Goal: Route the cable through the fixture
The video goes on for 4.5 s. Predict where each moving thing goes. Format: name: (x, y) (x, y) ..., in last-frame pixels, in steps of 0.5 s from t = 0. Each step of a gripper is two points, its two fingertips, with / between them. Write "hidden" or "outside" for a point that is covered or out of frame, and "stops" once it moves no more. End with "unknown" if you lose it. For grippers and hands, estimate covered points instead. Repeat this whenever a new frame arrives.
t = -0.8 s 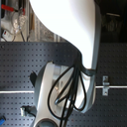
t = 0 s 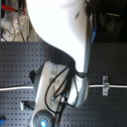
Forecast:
white cable: (63, 89) (62, 92) (62, 94) (62, 94) (62, 94) (62, 94) (62, 94) (61, 94) (61, 93) (61, 93)
robot's right gripper: (52, 59)/(52, 58) (42, 56)/(43, 55) (38, 58)/(38, 58) (37, 56)/(37, 55) (37, 57)/(37, 56) (40, 56)/(41, 56) (40, 54)/(41, 54) (39, 54)/(40, 53) (37, 53)/(38, 52) (33, 49)/(34, 49)

